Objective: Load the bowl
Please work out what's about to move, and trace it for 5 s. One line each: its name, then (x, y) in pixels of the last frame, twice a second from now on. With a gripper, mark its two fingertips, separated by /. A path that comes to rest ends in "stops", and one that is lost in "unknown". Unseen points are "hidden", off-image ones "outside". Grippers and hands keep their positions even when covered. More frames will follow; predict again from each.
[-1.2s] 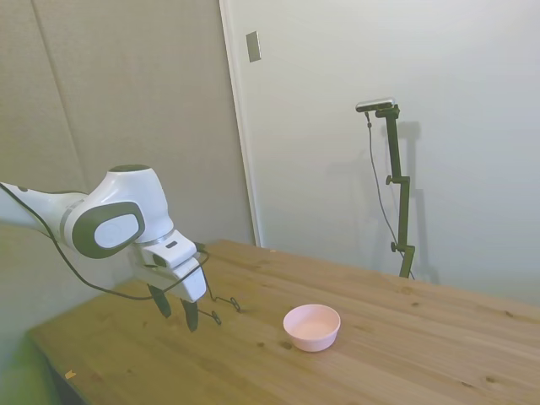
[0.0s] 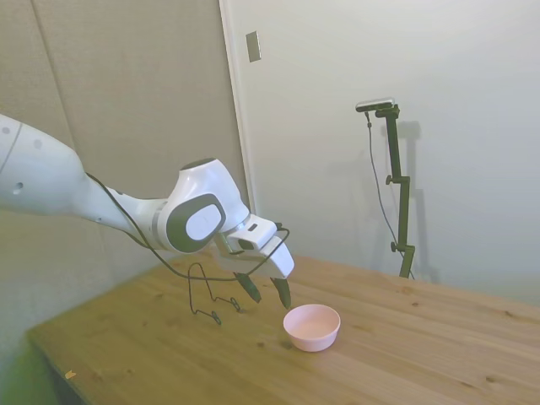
pink bowl: (312, 327) (312, 327) (312, 327) (312, 327) (307, 320) (297, 306) (274, 292) (242, 278) (220, 275) (212, 280) (210, 282)
gripper: (287, 304)/(261, 298) (297, 321)/(271, 315) (304, 326)/(279, 321) (304, 326)/(287, 322) (300, 327)/(294, 326) (294, 314)/(294, 314) (235, 260)/(235, 260) (220, 261)/(220, 261) (202, 263)/(202, 263) (195, 268)/(195, 268) (193, 270)/(193, 270)

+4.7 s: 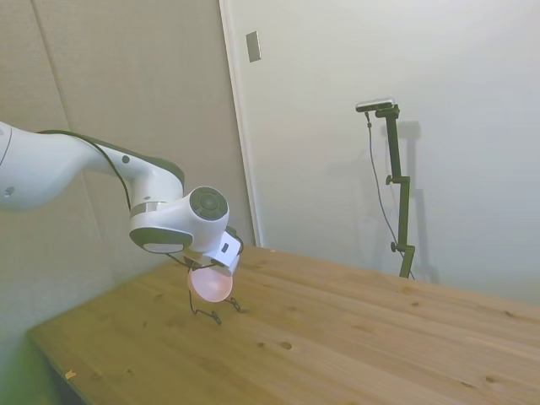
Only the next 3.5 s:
gripper: (194, 268)/(194, 268) (192, 270)/(192, 270) (194, 272)/(194, 272) (196, 273)/(196, 273) (195, 274)/(195, 274) (195, 276)/(195, 276) (202, 275)/(191, 270) (205, 263)/(182, 251)

